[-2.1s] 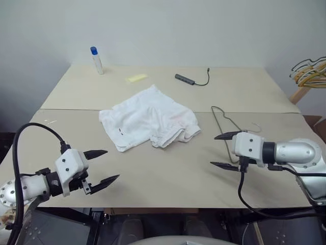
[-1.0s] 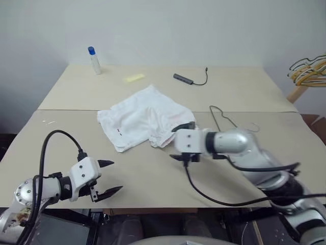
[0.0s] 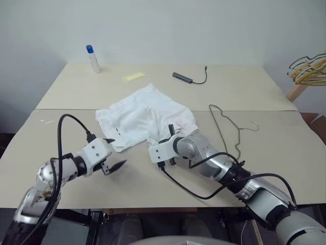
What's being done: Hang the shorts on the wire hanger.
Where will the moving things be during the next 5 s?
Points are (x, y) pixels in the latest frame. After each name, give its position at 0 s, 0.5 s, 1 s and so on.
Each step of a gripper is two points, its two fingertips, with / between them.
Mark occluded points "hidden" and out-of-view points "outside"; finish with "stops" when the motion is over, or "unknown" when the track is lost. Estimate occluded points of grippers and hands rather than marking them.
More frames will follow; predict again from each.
white shorts: (145, 118) (143, 118) (142, 117) (144, 141) (146, 159) (146, 161) (143, 162) (136, 165) (133, 165) stops
green wire hanger: (229, 130) (225, 129) (222, 128) (222, 129) (222, 129) (222, 129) (217, 127) (209, 125) (206, 124) (205, 125) (204, 103)
left gripper: (115, 140)/(126, 160) (119, 138)/(128, 152) (118, 141)/(121, 143) (94, 174)/(95, 176) (94, 207)/(94, 210) (93, 192)/(88, 218) (113, 158)/(110, 188) (129, 150)/(129, 180) (132, 153)/(132, 182) (136, 145)/(138, 173) (146, 122)/(156, 135)
right gripper: (158, 142)/(159, 154) (160, 141)/(161, 147) (162, 138)/(164, 141) (186, 157)/(188, 161) (197, 182)/(199, 186) (199, 178)/(210, 199) (204, 152)/(215, 157) (202, 142)/(214, 139) (203, 141)/(210, 140) (206, 142)/(208, 143) (209, 129)/(211, 131)

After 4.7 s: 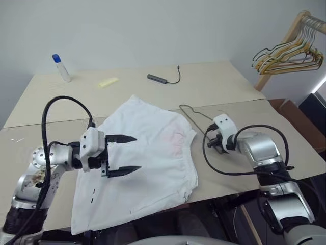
green wire hanger: (205, 125) (203, 89) (179, 85) (161, 82) (149, 76) (134, 69) (138, 70) (139, 73) (144, 73) (187, 89) (212, 137)
left gripper: (137, 139)/(142, 166) (152, 110)/(165, 115) (152, 92)/(158, 95) (148, 81)/(149, 82) (136, 77)/(138, 78) (116, 70)/(117, 72) (117, 72)/(119, 75) (119, 74)/(120, 77) (130, 81)/(129, 90) (143, 116)/(149, 133) (147, 119)/(152, 137)
right gripper: (207, 143)/(209, 145) (210, 119)/(212, 121) (191, 119)/(193, 119) (180, 120)/(183, 117) (185, 125)/(194, 115) (195, 140)/(198, 130) (169, 142)/(170, 132) (164, 139)/(166, 135) (161, 136)/(163, 134) (192, 144)/(193, 142) (216, 181)/(218, 179)

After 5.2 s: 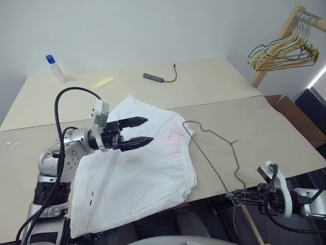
white shorts: (132, 165) (132, 165) (132, 165) (132, 165) (134, 165) (140, 161) (142, 159) (140, 158) (134, 160) (129, 161) (128, 161)
green wire hanger: (222, 156) (230, 167) (228, 169) (221, 164) (209, 153) (205, 143) (202, 133) (190, 125) (174, 121) (161, 118) (158, 113)
left gripper: (148, 120)/(154, 138) (151, 120)/(156, 139) (151, 119)/(156, 138) (151, 120)/(157, 139) (152, 122)/(158, 141) (151, 122)/(158, 142) (150, 122)/(157, 142) (148, 115)/(153, 135) (143, 104)/(142, 127) (141, 97)/(135, 121) (136, 98)/(134, 116)
right gripper: (226, 195)/(228, 194) (235, 206)/(236, 204) (231, 207)/(233, 205) (227, 202)/(229, 200) (220, 190)/(221, 188) (216, 180)/(218, 178) (213, 169)/(215, 168) (208, 160)/(209, 158) (201, 151)/(202, 149) (194, 142)/(195, 140) (201, 139)/(207, 133)

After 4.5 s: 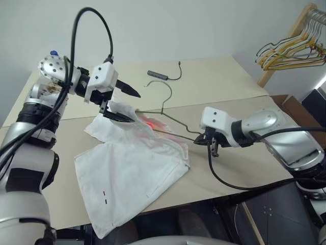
white shorts: (129, 161) (128, 161) (127, 161) (126, 162) (124, 162) (131, 158) (148, 151) (158, 149) (158, 146) (156, 145) (154, 145)
green wire hanger: (161, 118) (158, 113) (154, 108) (151, 104) (151, 101) (149, 97) (149, 97) (150, 106) stops
left gripper: (141, 97)/(135, 121) (136, 98)/(134, 116) (131, 99)/(133, 111) (127, 100)/(131, 107) (126, 97)/(132, 105) (123, 93)/(129, 101) (120, 93)/(127, 101) (121, 100)/(127, 108) (125, 100)/(130, 109) stops
right gripper: (194, 142)/(195, 140) (201, 139)/(207, 133) (208, 136)/(219, 125) (206, 141)/(219, 127) (177, 156)/(184, 148) (183, 144)/(184, 142) (201, 128)/(202, 126) (207, 118)/(209, 116) (196, 106)/(199, 104) (185, 110)/(188, 103) (181, 121)/(186, 105)

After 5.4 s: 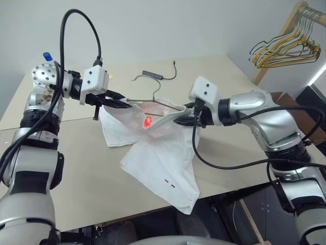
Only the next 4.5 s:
white shorts: (155, 145) (158, 141) (161, 136) (221, 131) (270, 120) (282, 120) (283, 122) (284, 124) (285, 128) (283, 132)
green wire hanger: (152, 106) (165, 99) (178, 92) (258, 93) (309, 85) hidden hidden hidden hidden hidden
left gripper: (127, 98)/(132, 106) (121, 73)/(128, 92) (115, 48)/(124, 79) (142, 62)/(150, 92) (149, 60)/(157, 92) (150, 64)/(159, 97) (150, 68)/(159, 101) (151, 69)/(159, 103) (152, 70)/(160, 103) (138, 67)/(148, 97)
right gripper: (173, 120)/(182, 106) (184, 117)/(190, 108) (196, 114)/(198, 110) (257, 116)/(259, 113) (291, 94)/(293, 91) (303, 82)/(305, 80) (313, 77)/(315, 75) (318, 79)/(320, 77) outside outside

